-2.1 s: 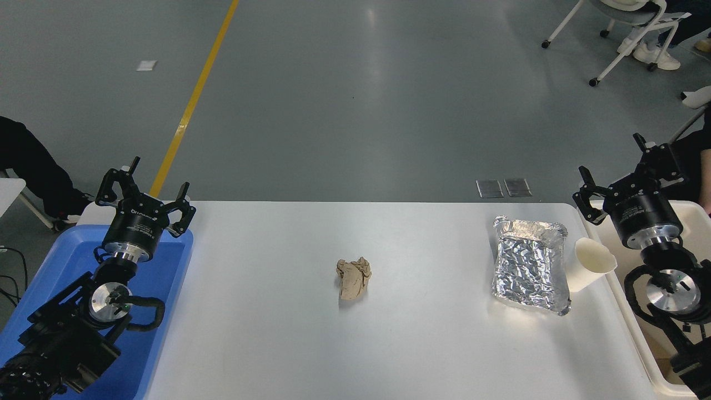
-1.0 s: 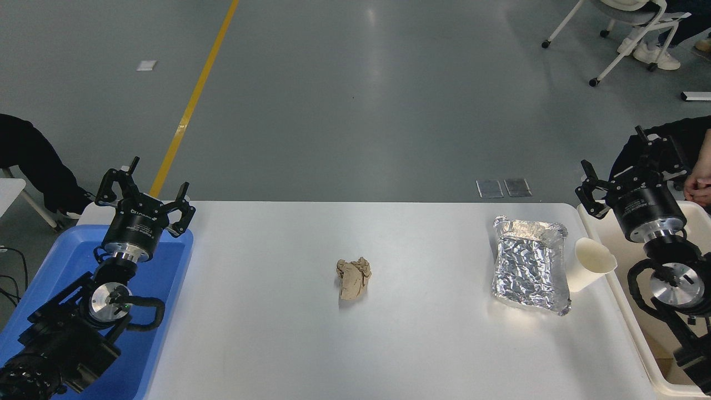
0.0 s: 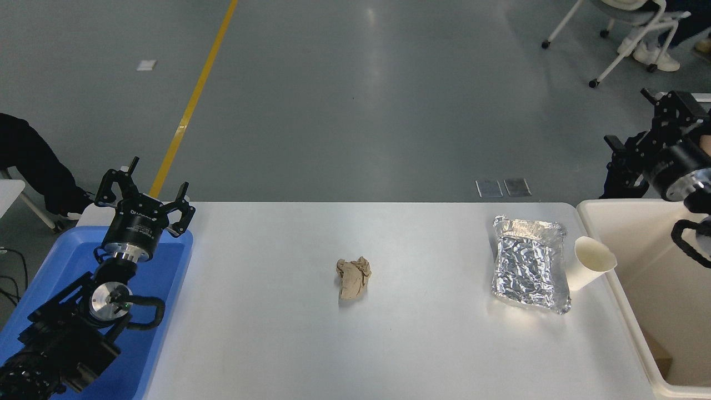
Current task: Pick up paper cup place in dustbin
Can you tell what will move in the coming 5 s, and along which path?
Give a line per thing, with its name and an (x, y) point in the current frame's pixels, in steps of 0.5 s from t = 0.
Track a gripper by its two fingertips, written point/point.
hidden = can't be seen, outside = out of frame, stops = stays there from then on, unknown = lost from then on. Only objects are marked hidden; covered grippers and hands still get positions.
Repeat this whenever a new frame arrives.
robot's right gripper: (644, 87)/(612, 132) (630, 48)/(632, 97) (544, 77)/(582, 103) (526, 129)/(576, 148) (522, 183)/(577, 204) (551, 211)/(606, 227) (614, 231)/(669, 245) (611, 246)/(659, 265) (607, 257)/(653, 278) (617, 267)/(629, 273) (606, 273)/(606, 273)

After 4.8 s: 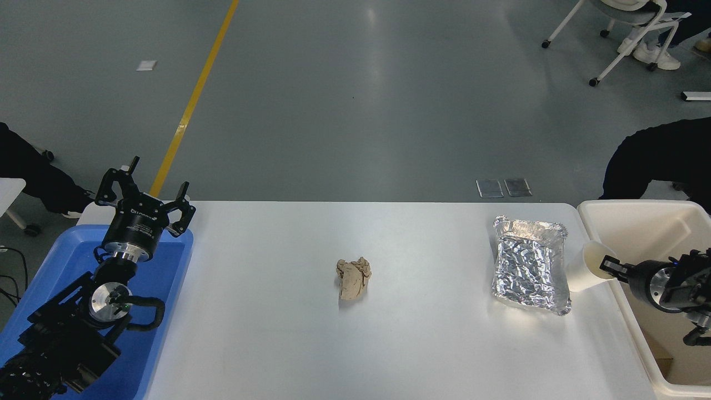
white paper cup: (591, 266) (586, 263) (614, 232) (653, 153) (678, 104) hidden hidden hidden (682, 321) hidden hidden
robot's right gripper: (612, 270)/(617, 273) (602, 269)/(602, 269) (645, 223)/(645, 223) (693, 131)/(693, 131) outside outside outside outside outside (697, 216)/outside (582, 123)/(614, 152)

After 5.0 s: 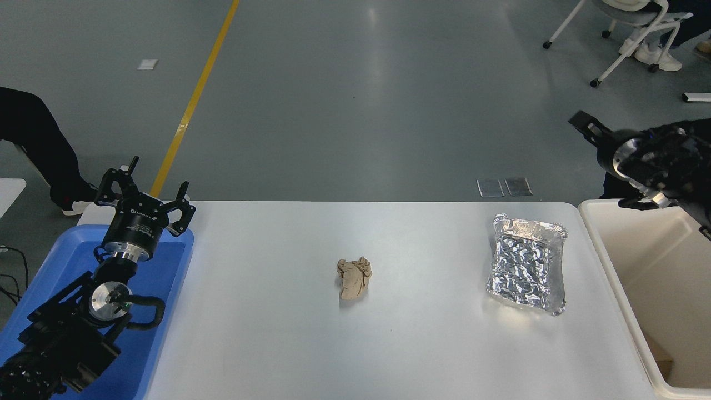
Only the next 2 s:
robot's right gripper: (573, 120)/(606, 149) (499, 117)/(537, 143) (484, 168)/(533, 190) (487, 214)/(545, 234) (514, 223)/(577, 233)

